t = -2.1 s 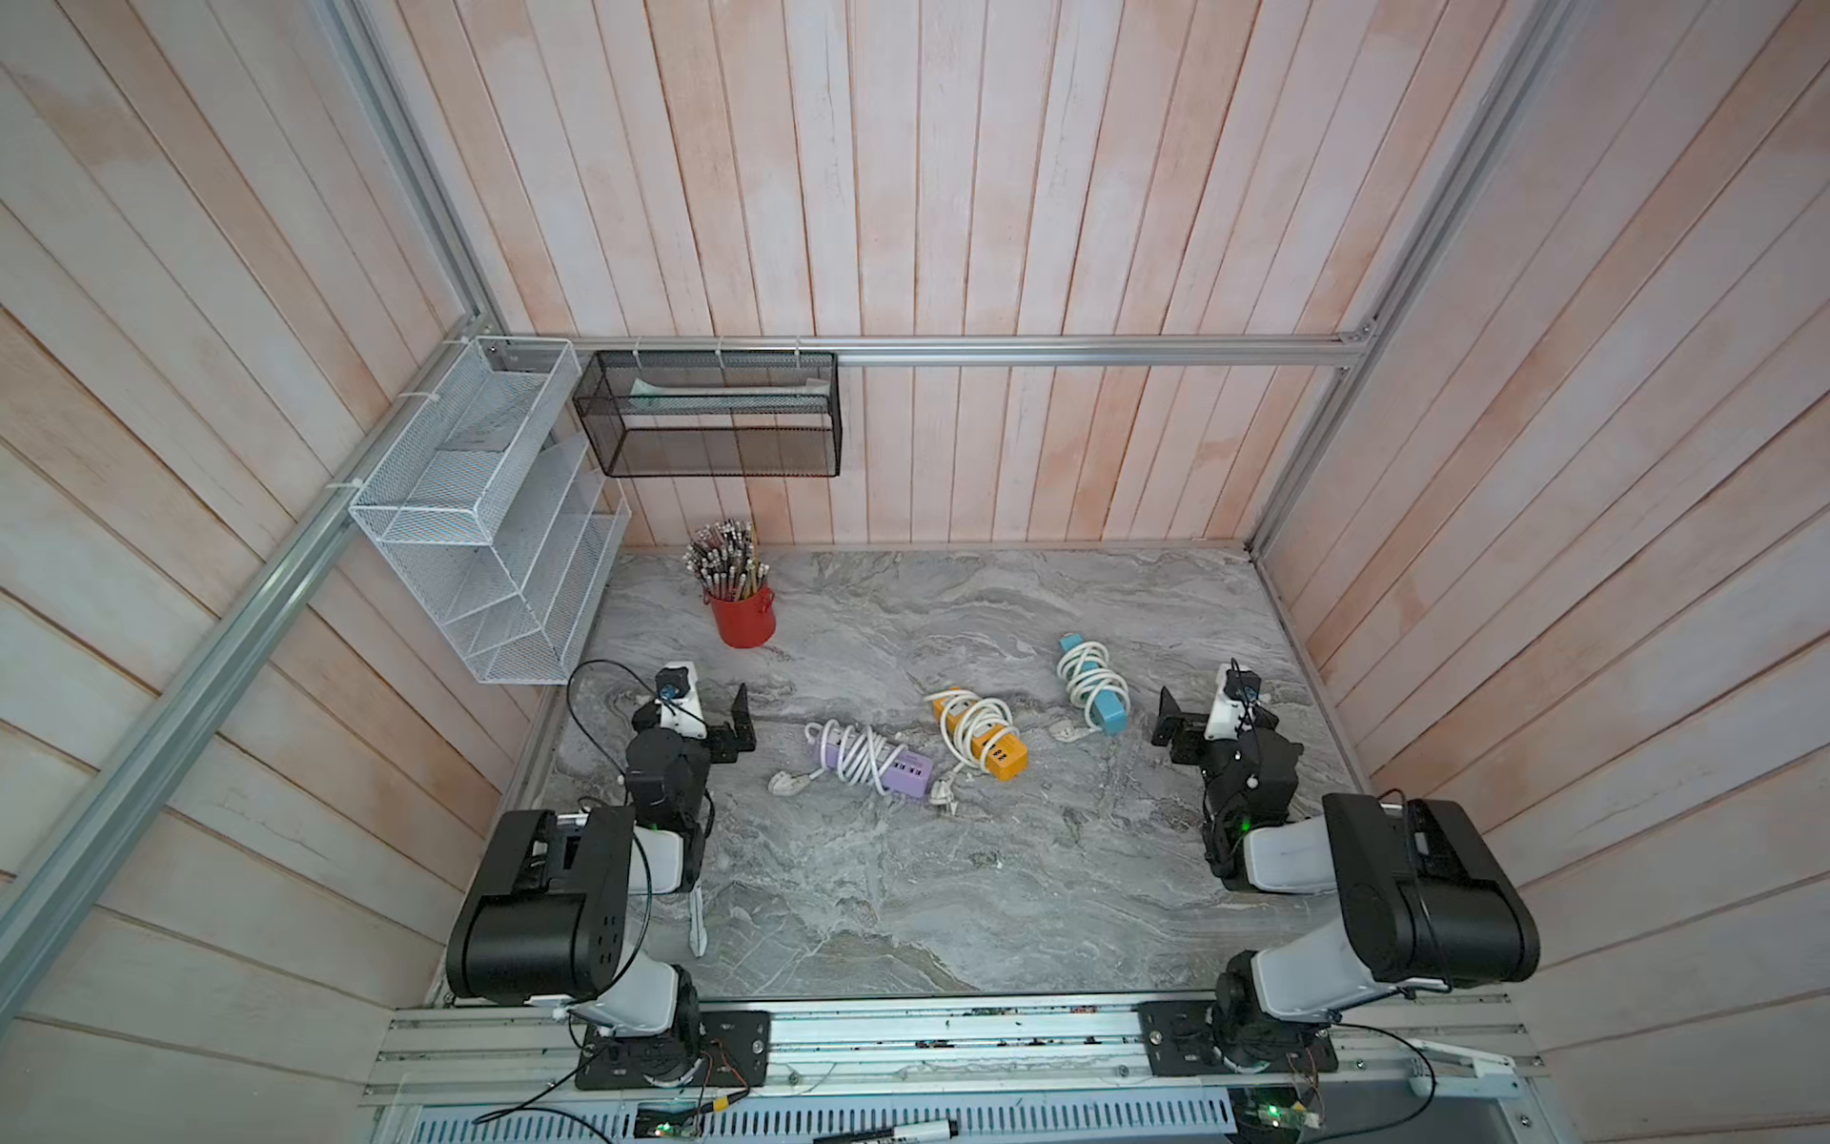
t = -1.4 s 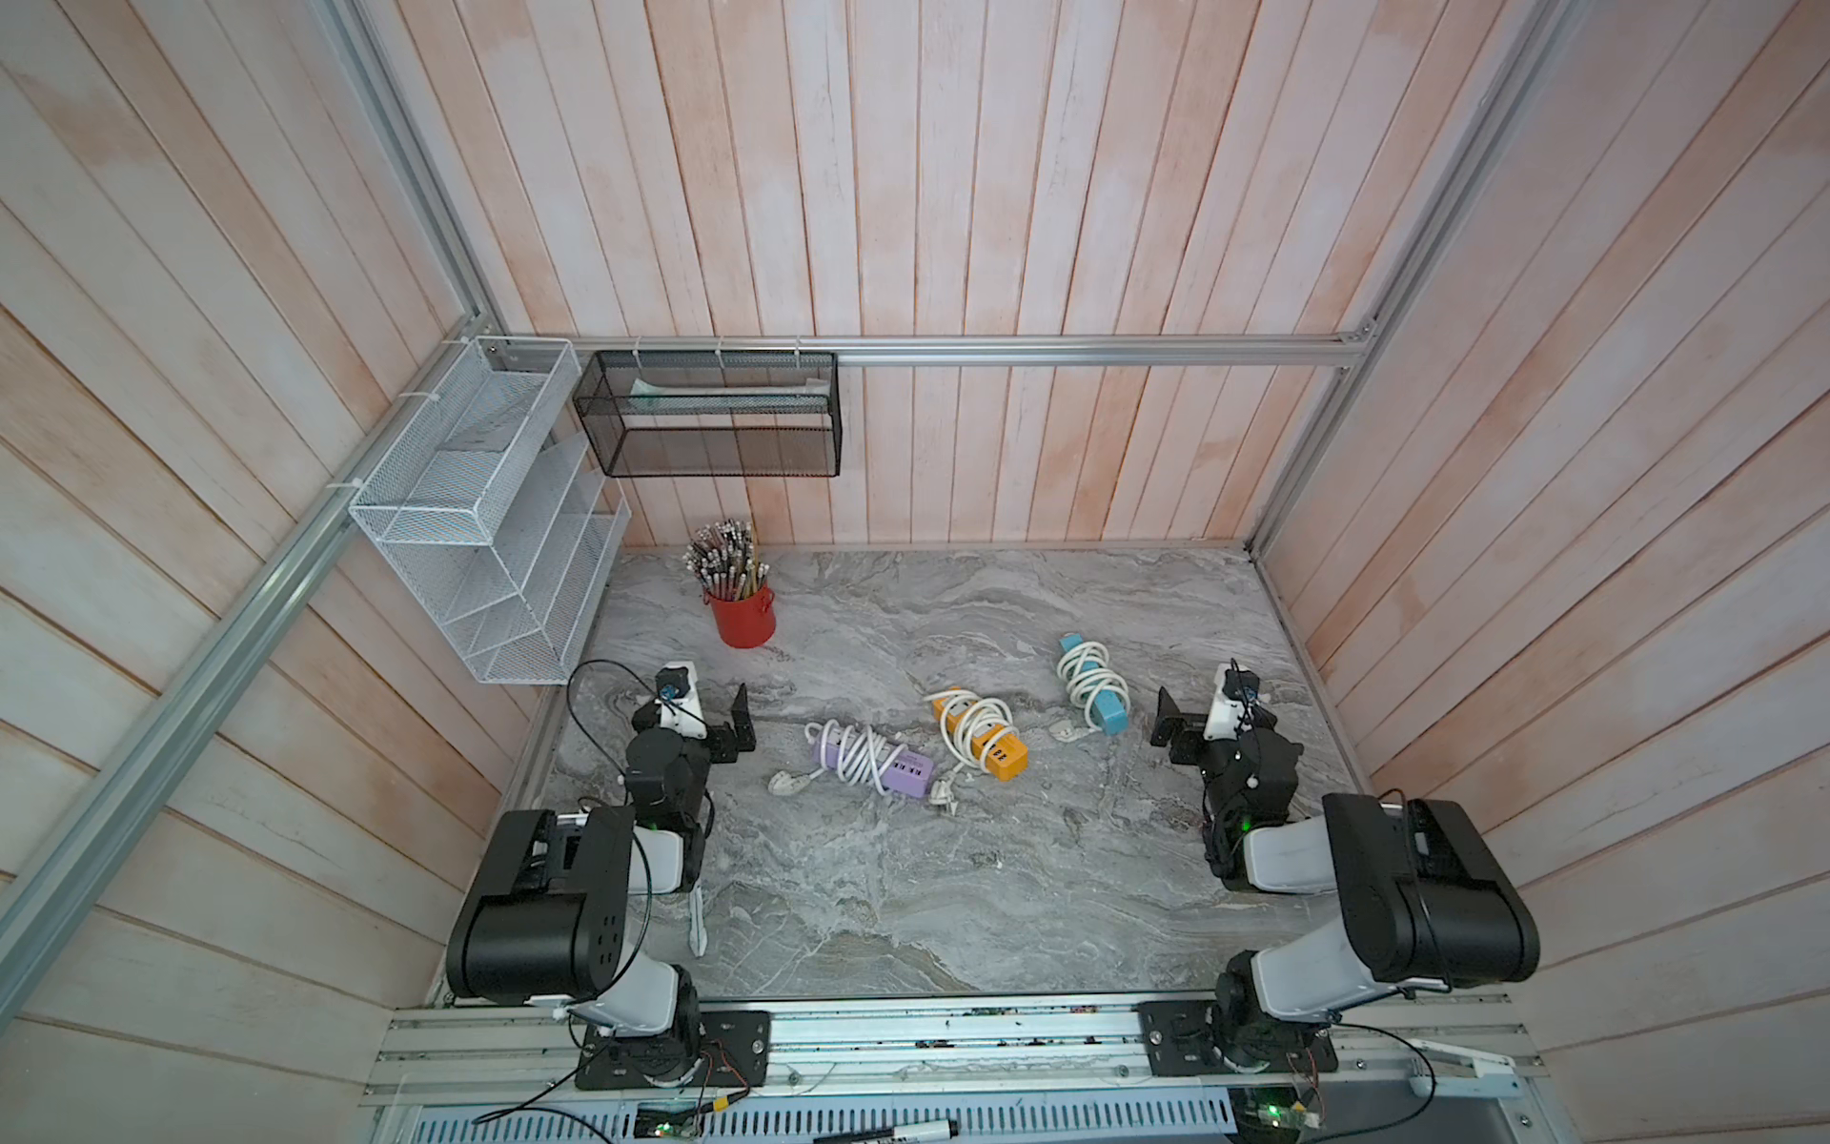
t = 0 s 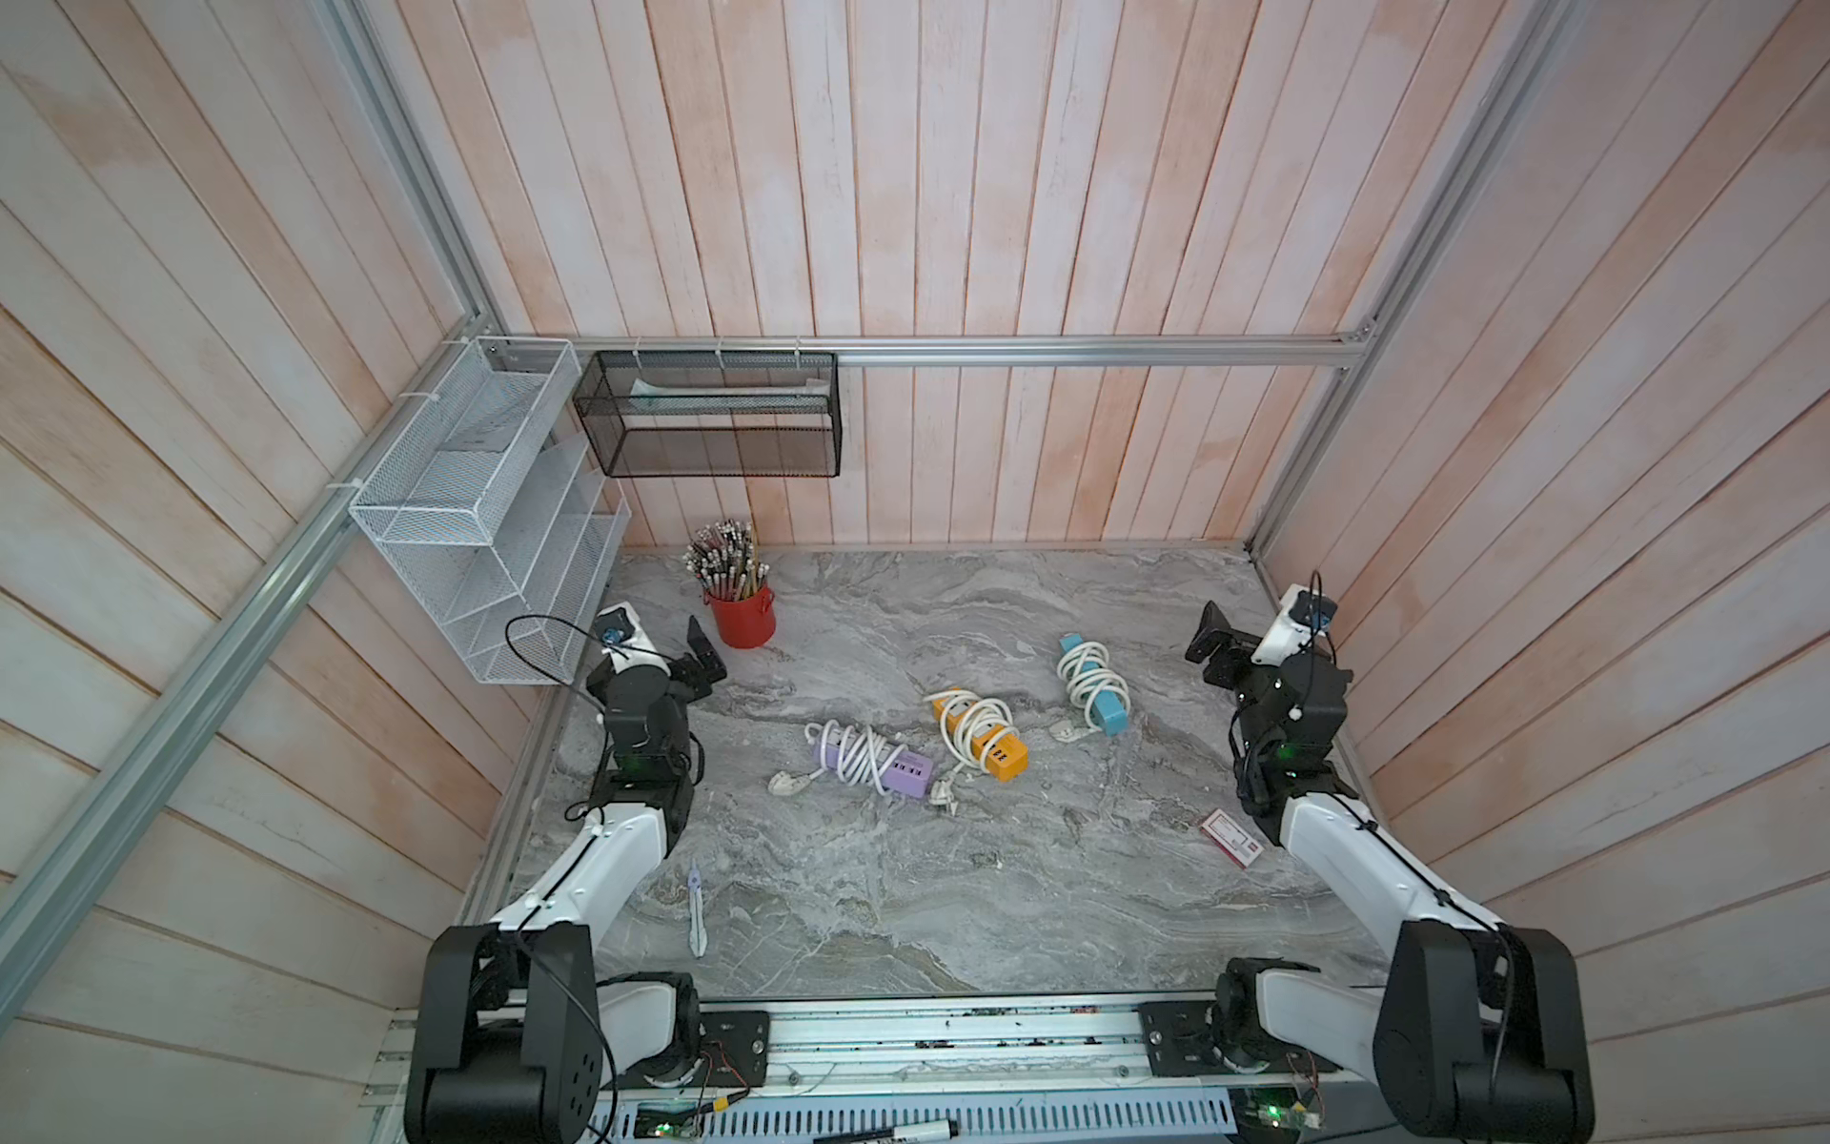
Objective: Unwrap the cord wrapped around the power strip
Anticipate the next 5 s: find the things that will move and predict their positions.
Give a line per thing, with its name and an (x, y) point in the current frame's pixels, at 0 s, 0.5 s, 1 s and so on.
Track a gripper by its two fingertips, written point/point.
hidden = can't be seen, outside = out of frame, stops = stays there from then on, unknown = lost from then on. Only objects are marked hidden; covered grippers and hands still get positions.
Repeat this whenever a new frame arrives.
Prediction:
blue power strip: (1092, 684) (1092, 684) (1092, 684) (1092, 684) (1094, 682) (1102, 679) (1111, 678) (1115, 678) (1118, 675) (1076, 663) (1027, 648)
white cord of the blue power strip: (1089, 684) (1089, 684) (1089, 684) (1089, 684) (1091, 682) (1099, 679) (1107, 678) (1109, 678) (1112, 675) (1073, 664) (1028, 651)
robot's left gripper: (623, 651)/(696, 623) (690, 625)/(760, 608) (711, 631)/(778, 617) (711, 630)/(778, 616) (712, 631)/(780, 617) (712, 630)/(780, 617) (713, 632)/(780, 619) (713, 631)/(780, 618) (713, 635)/(780, 622) (713, 635)/(780, 622) (724, 615)/(788, 599)
robot's right gripper: (1210, 606)/(1283, 627) (1103, 631)/(1171, 636) (1084, 721)/(1148, 724) (1095, 716)/(1146, 717) (1085, 706)/(1144, 707) (1086, 704)/(1141, 705) (1112, 701)/(1172, 708) (1120, 693)/(1178, 710) (1103, 692)/(1148, 708) (1110, 692)/(1130, 699) (1048, 680)/(1075, 672)

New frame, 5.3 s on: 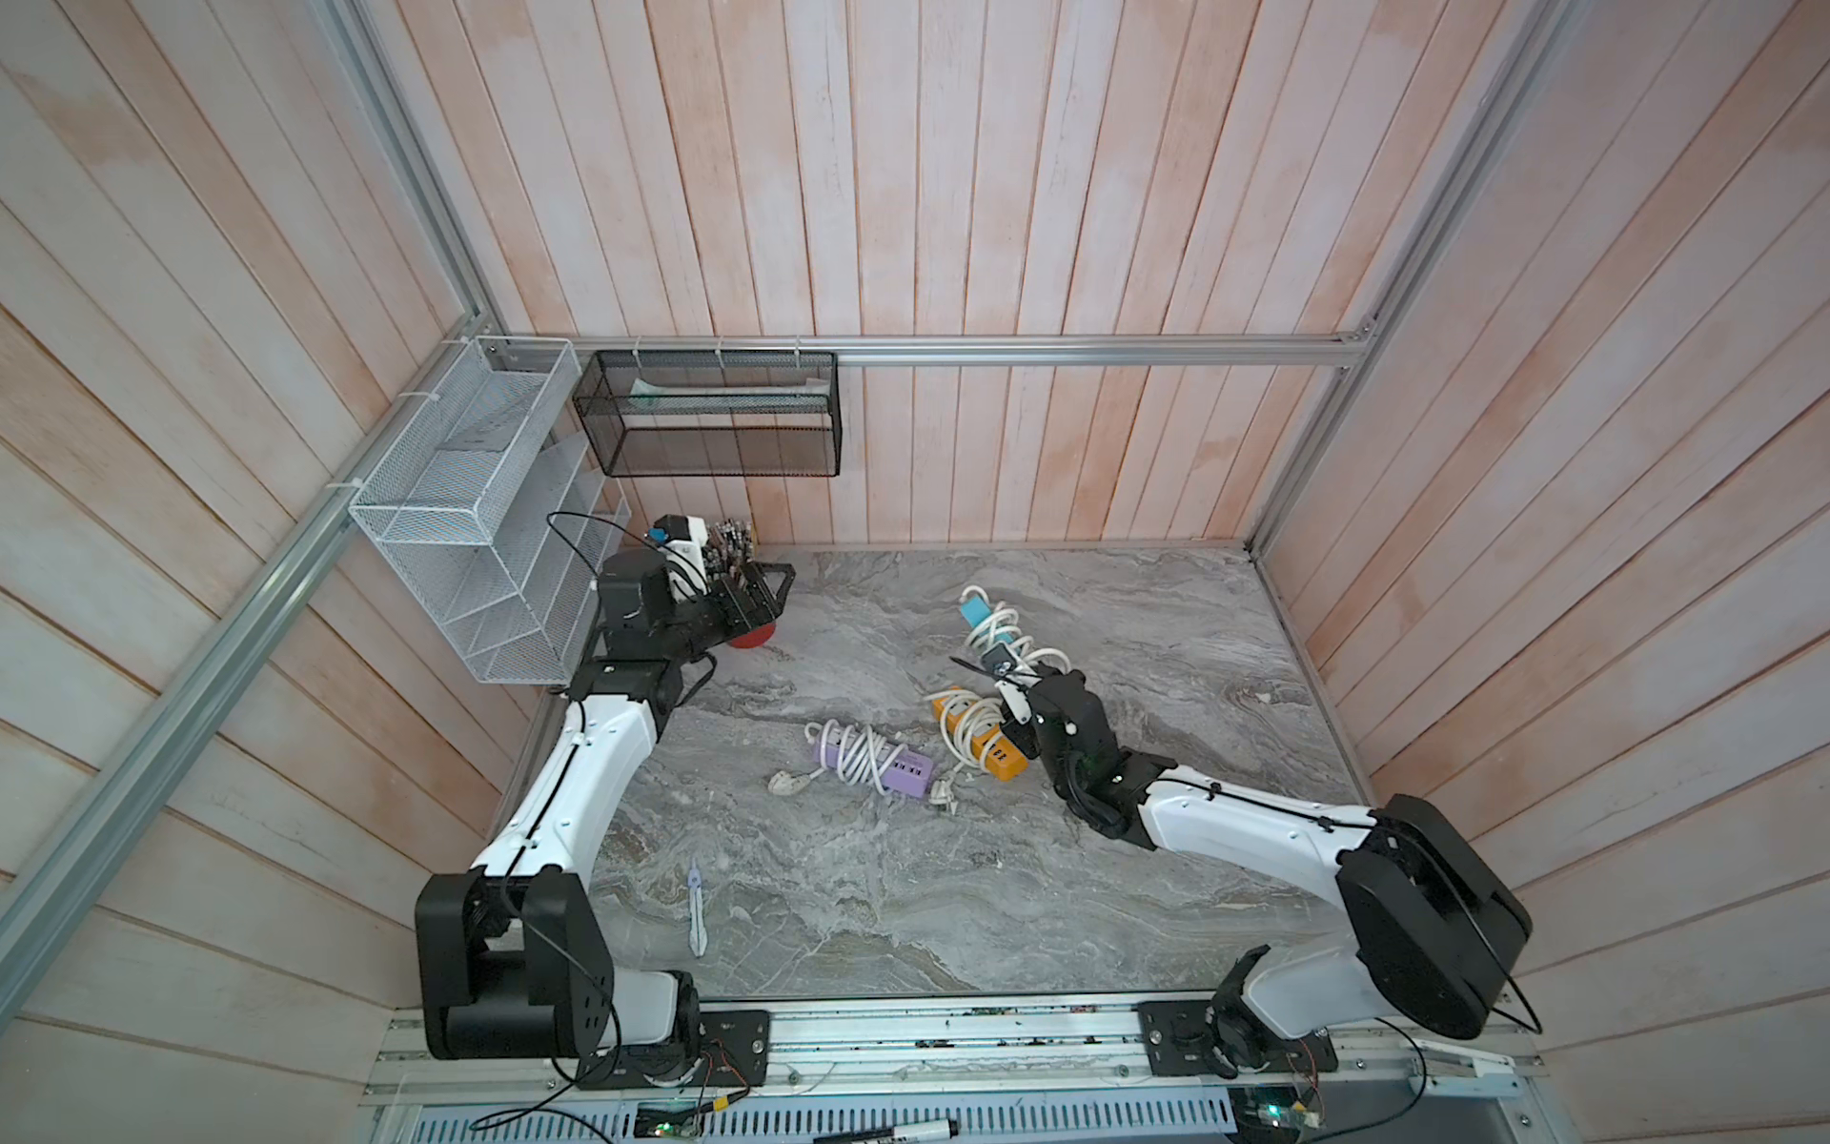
blue power strip: (1001, 641) (945, 645) (889, 649) (896, 644) (897, 636) (895, 628) (890, 626) (889, 626) (896, 630) stops
white cord of the blue power strip: (1004, 643) (951, 649) (898, 655) (900, 650) (900, 642) stops
robot's left gripper: (745, 594)/(795, 572) (780, 588)/(815, 564) (805, 627)/(844, 604) (829, 635)/(853, 611) (837, 626)/(851, 610) (843, 618)/(850, 608) (848, 622)/(853, 611) (850, 617)/(854, 608) (855, 621)/(859, 612) stops
robot's right gripper: (1016, 683)/(1041, 665) (950, 683)/(960, 666) (919, 668)/(926, 654) (921, 664)/(928, 650) (926, 655)/(934, 641) (923, 647)/(931, 634) (917, 648)/(925, 635) (911, 646)/(933, 616) (930, 646)/(964, 608) (917, 690)/(960, 622) (929, 730)/(961, 671)

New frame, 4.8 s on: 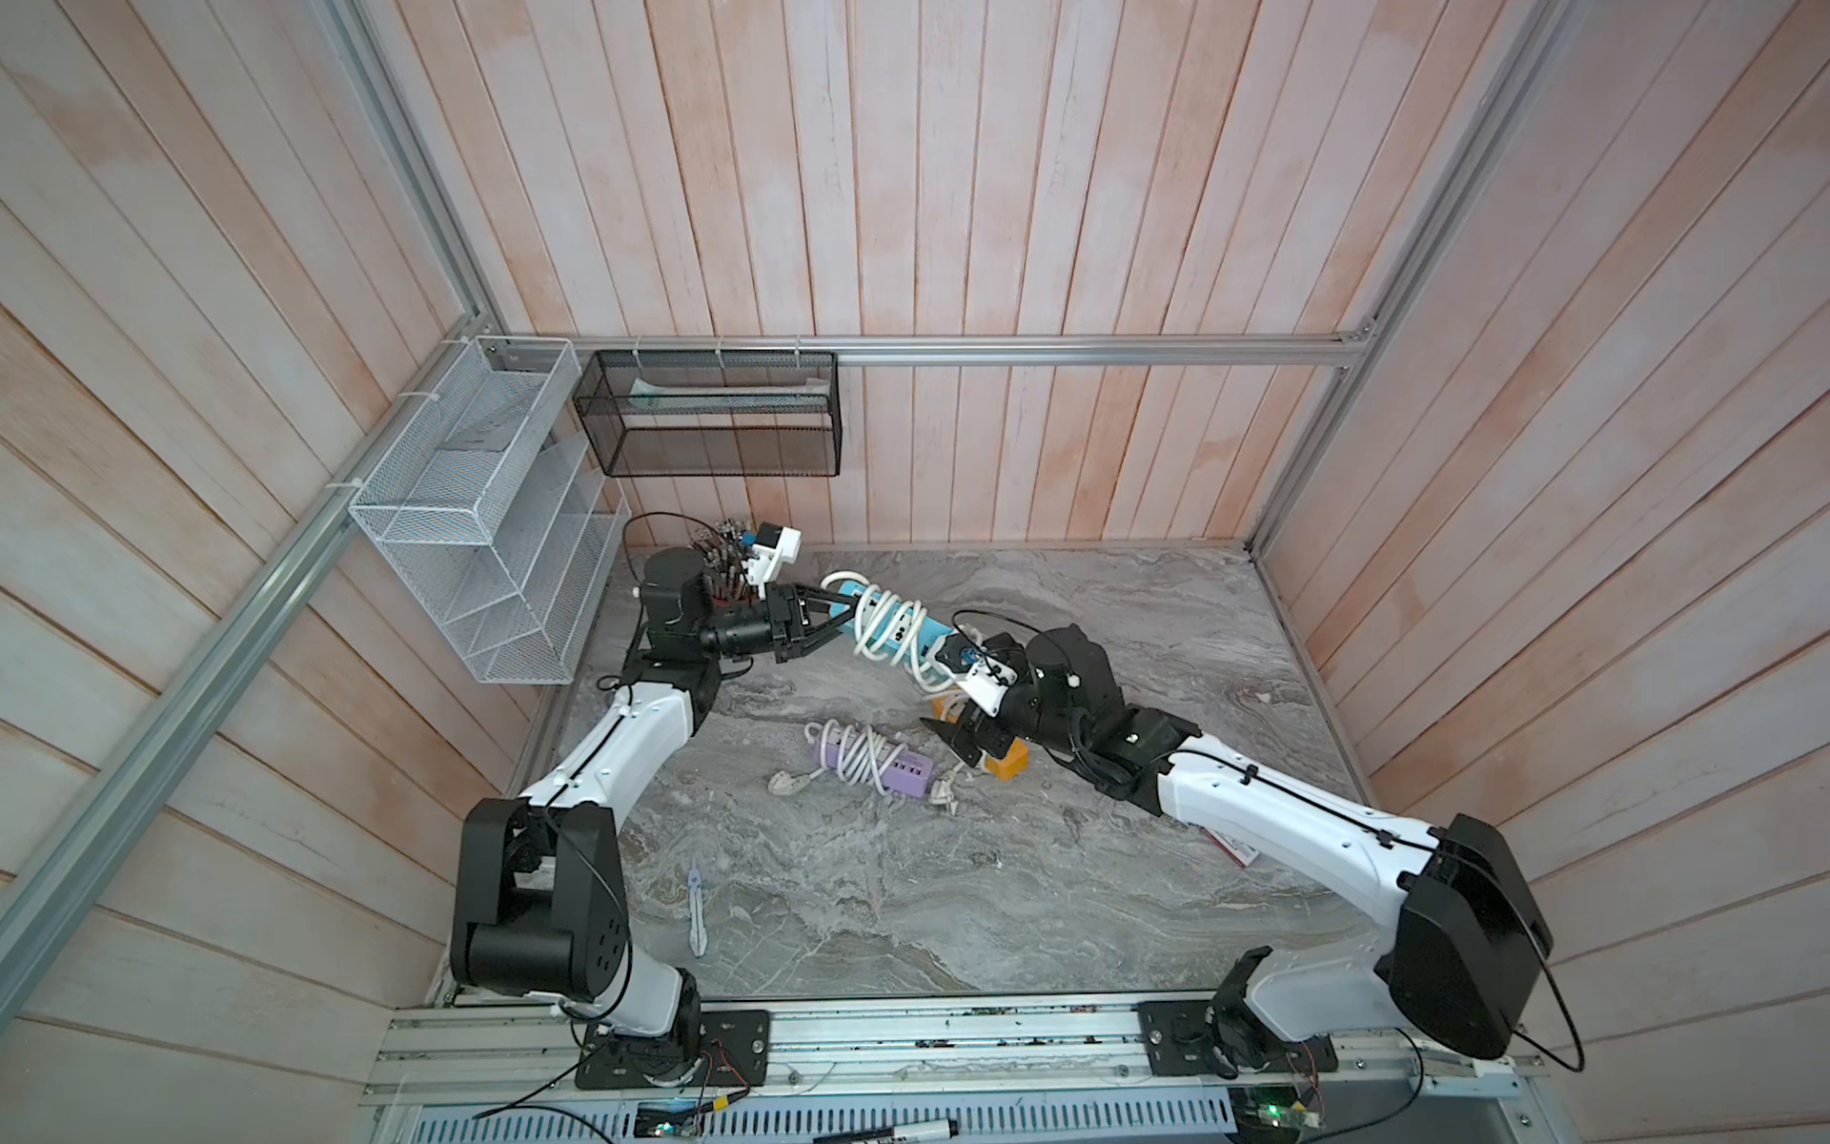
blue power strip: (904, 632) (901, 616) (893, 599) (886, 575) (879, 560) (876, 558) (878, 558) (878, 559) (878, 560) (876, 569) (873, 579)
white cord of the blue power strip: (901, 632) (897, 619) (887, 602) (880, 580) (876, 568) (875, 566) (876, 567) (878, 568) (881, 569) (884, 586) (888, 604)
robot's left gripper: (861, 616)/(863, 608) (868, 615)/(869, 606) (851, 592)/(851, 582) (844, 563)/(844, 552) (834, 553)/(834, 540) (831, 557)/(831, 543) (837, 555)/(836, 541) (836, 558)/(835, 544) (836, 558)/(835, 544) (843, 589)/(843, 574) (836, 587)/(836, 573)
robot's right gripper: (922, 718)/(961, 652) (961, 722)/(987, 670) (1014, 662)/(1039, 645) (986, 661)/(1035, 645) (972, 673)/(1027, 629) (928, 663)/(972, 614) (919, 638)/(944, 610) (931, 619)/(933, 617) (957, 601)/(959, 599) (972, 564)/(974, 562) (982, 585)/(984, 583)

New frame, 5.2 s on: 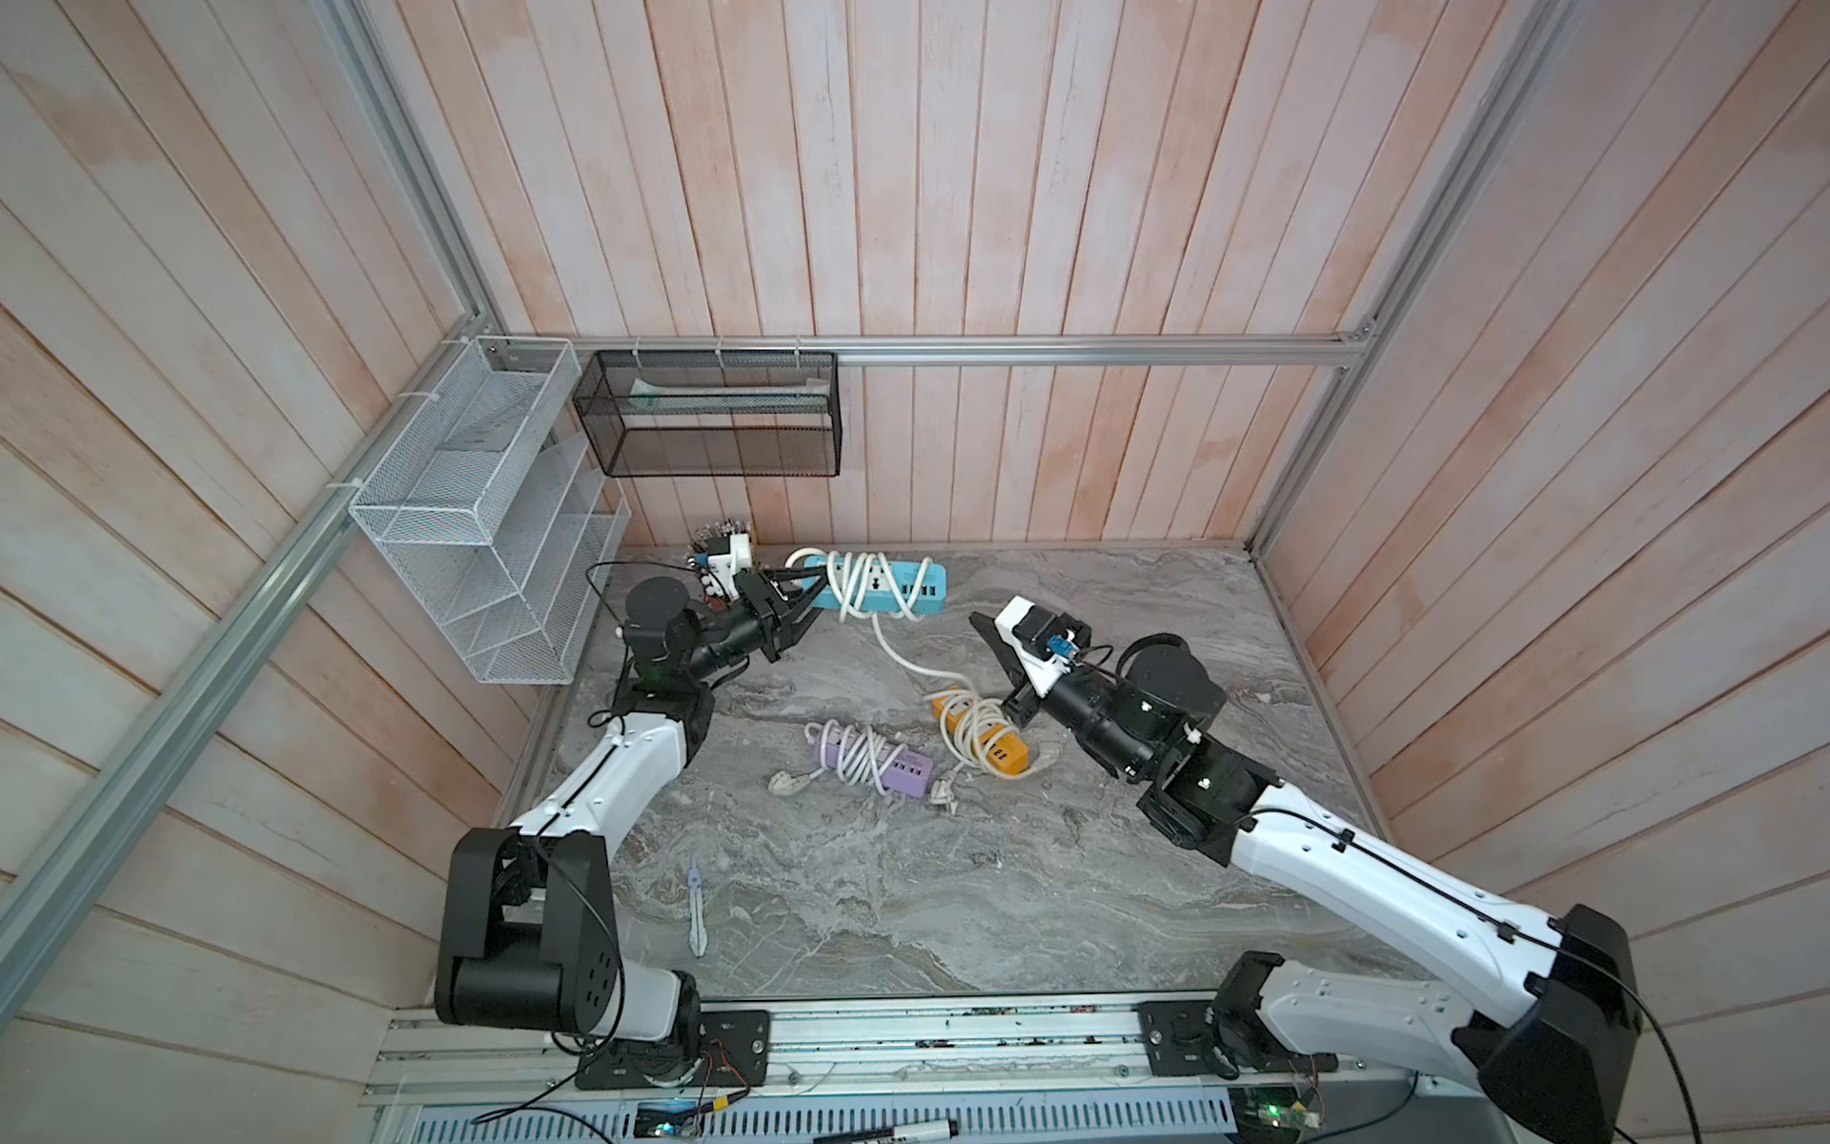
blue power strip: (872, 583) (872, 569) (869, 558) (872, 561) (872, 559) (874, 556) (884, 557) (900, 562) (901, 576) (886, 526) (884, 490)
white cord of the blue power strip: (889, 612) (884, 603) (881, 595) (881, 598) (883, 598) (884, 598) (911, 591) (932, 571) (940, 564) (946, 561) (944, 546)
robot's left gripper: (833, 588)/(832, 573) (832, 573)/(830, 559) (828, 561)/(826, 547) (831, 563)/(830, 549) (831, 563)/(830, 548) (830, 557)/(828, 542) (839, 559)/(836, 544) (856, 563)/(853, 549) (860, 578)/(858, 563) (845, 527)/(844, 513) (841, 494)/(838, 481)
robot's right gripper: (971, 618)/(973, 616) (938, 709)/(990, 645) (914, 722)/(960, 667) (913, 670)/(940, 644) (921, 664)/(924, 661) (927, 678)/(930, 675) (988, 640)/(991, 638) (1049, 540)/(1052, 539) (1067, 497)/(1071, 495) (1067, 567)/(1071, 565) (1065, 630)/(1069, 628)

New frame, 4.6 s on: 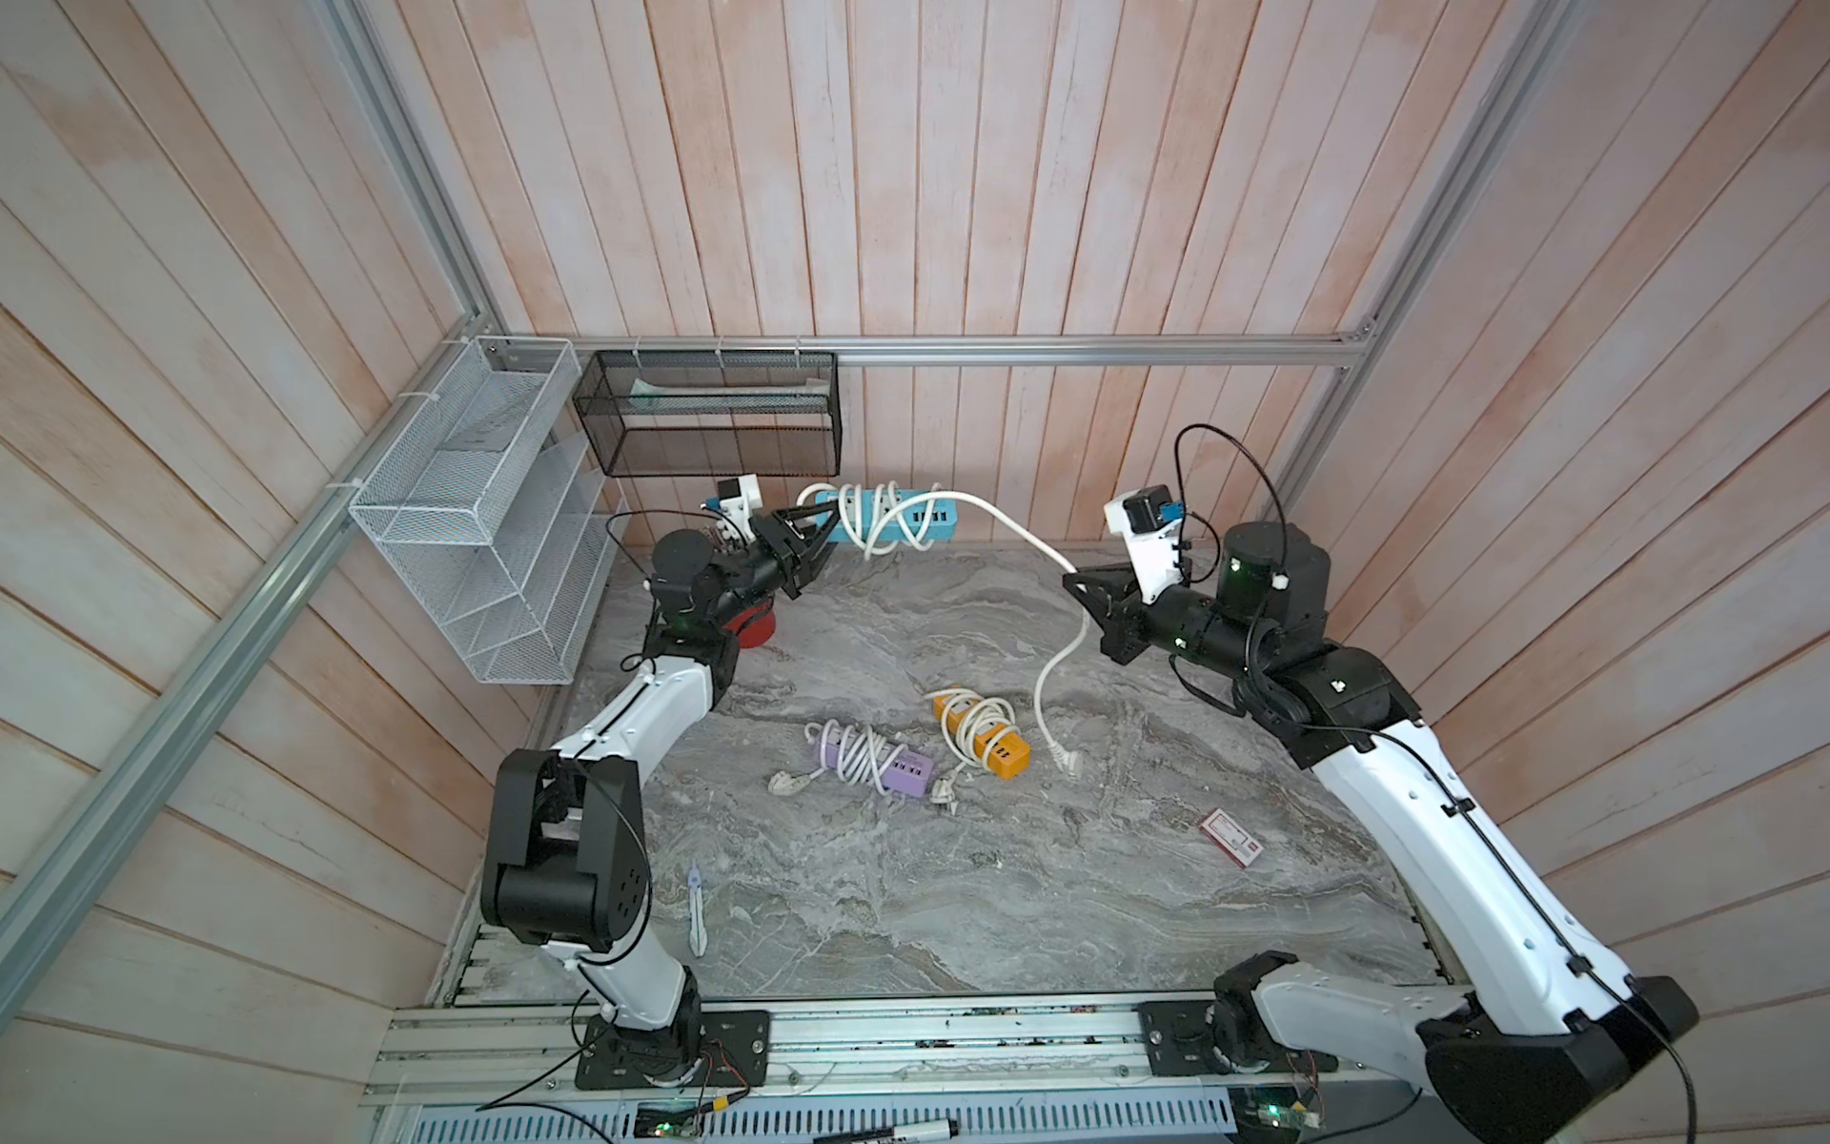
blue power strip: (884, 518) (884, 486) (881, 512) (888, 574) (868, 572) (842, 505) (854, 480) (878, 503) (891, 527) (901, 540) (903, 539)
white cord of the blue power strip: (946, 561) (944, 543) (949, 549) (970, 550) (972, 537) (973, 538) (987, 548) (987, 583) (987, 599) stops
robot's left gripper: (844, 521)/(843, 507) (841, 492)/(837, 479) (839, 517)/(834, 505) (856, 600)/(853, 587) (838, 595)/(836, 582) (801, 515)/(797, 503) (821, 492)/(814, 481) (837, 517)/(829, 506) (845, 543)/(840, 532) (862, 551)/(858, 539) (863, 550)/(858, 538)
robot's right gripper: (1066, 578)/(1069, 576) (1068, 632)/(1071, 630) (1111, 609)/(1115, 608) (1138, 496)/(1142, 496) (1163, 481)/(1167, 480) (1166, 576)/(1170, 576) (1178, 624)/(1182, 624) (1129, 631)/(1188, 639) (1058, 601)/(1120, 569) (988, 616)/(1032, 570) (983, 591)/(1018, 554)

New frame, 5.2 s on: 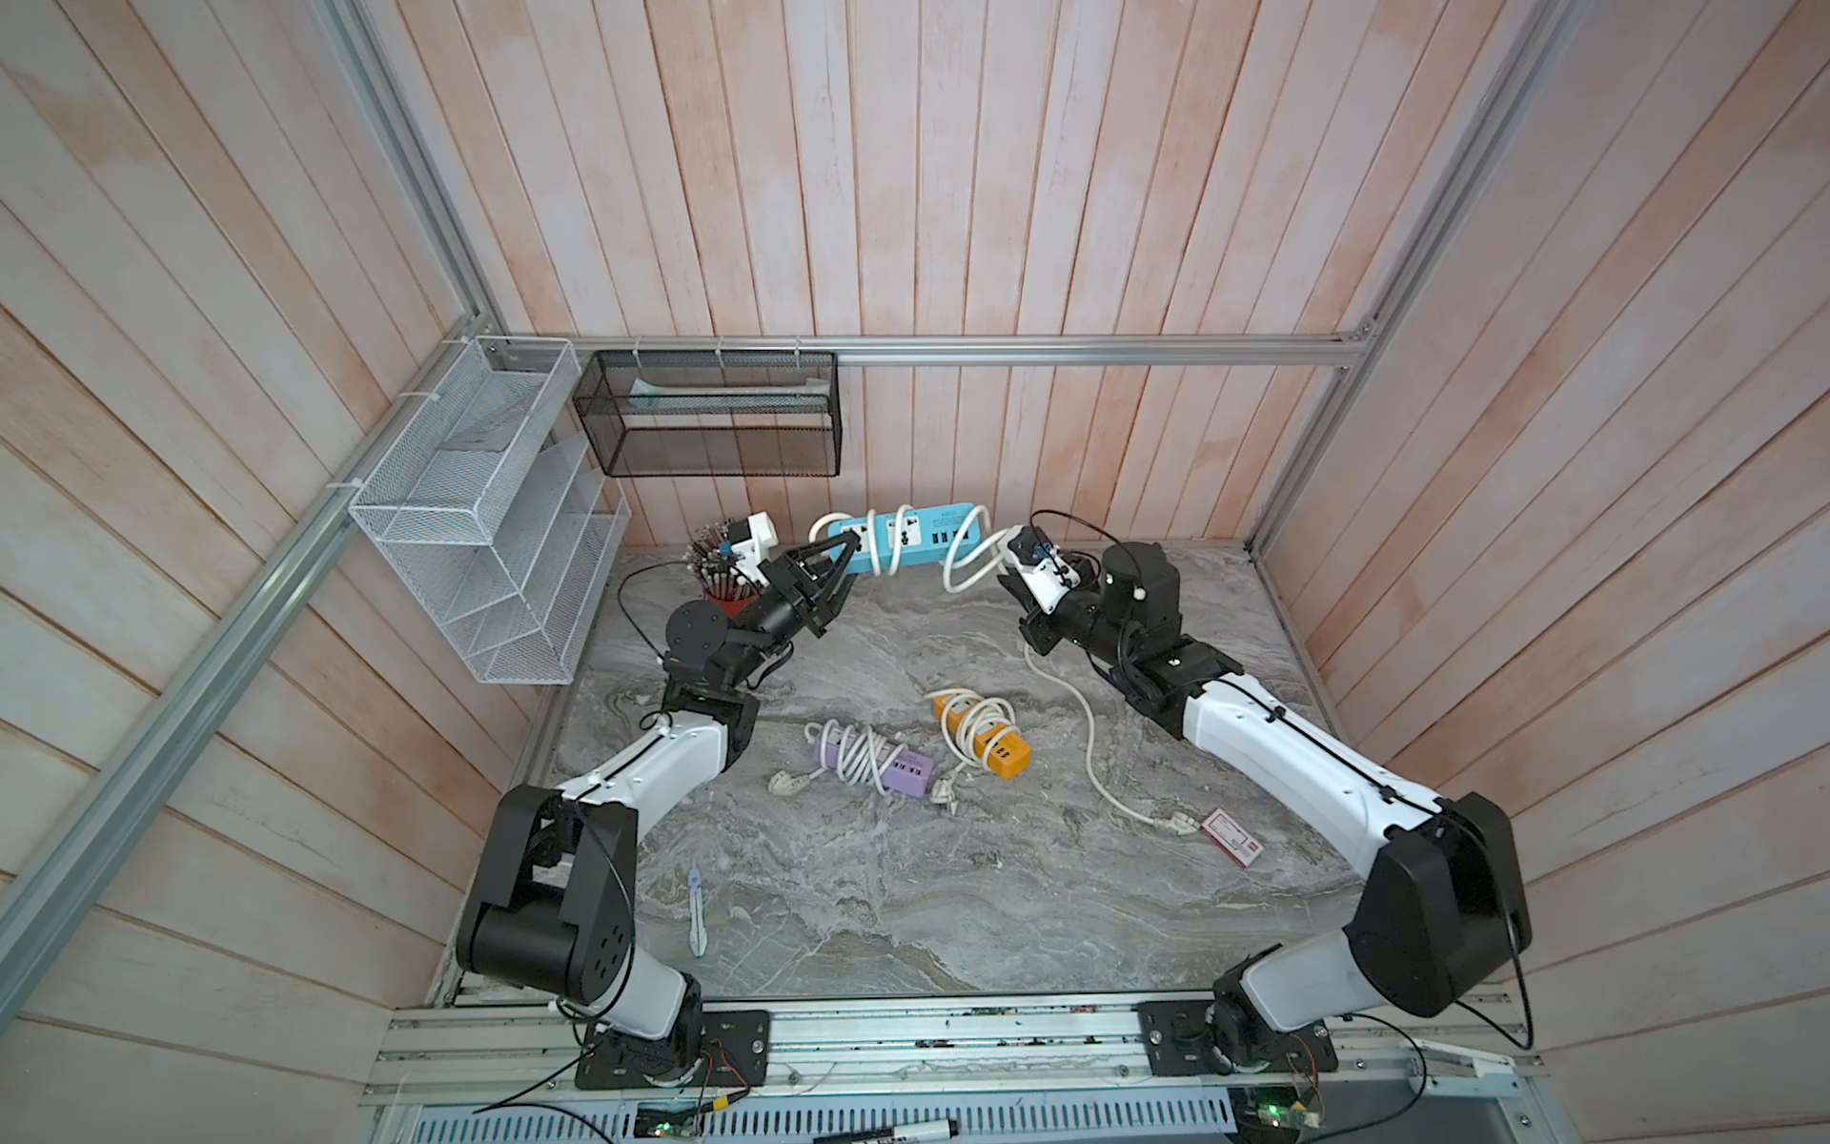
blue power strip: (904, 538) (900, 538) (884, 543) (860, 529) (848, 519) (836, 514) (830, 512) (860, 520) (895, 527) (909, 530) (914, 532)
white cord of the blue power strip: (987, 603) (992, 596) (1032, 572) (1032, 578) (1025, 594) (1022, 598) (1009, 630) (1009, 650) stops
robot's left gripper: (862, 550)/(857, 538) (863, 551)/(857, 539) (847, 555)/(841, 542) (824, 544)/(818, 532) (813, 537)/(806, 525) (802, 532)/(794, 520) (791, 531)/(783, 519) (810, 537)/(802, 525) (863, 541)/(856, 528) stops
robot's right gripper: (1001, 576)/(1003, 574) (1014, 549)/(1018, 546) (1132, 510)/(1137, 508) (1153, 554)/(1157, 553) (1138, 596)/(1141, 596) (1139, 656)/(1142, 656) (1139, 653)/(1180, 663) (1023, 593)/(1077, 561) (935, 606)/(980, 557) (918, 580)/(953, 546) (926, 544)/(929, 542)

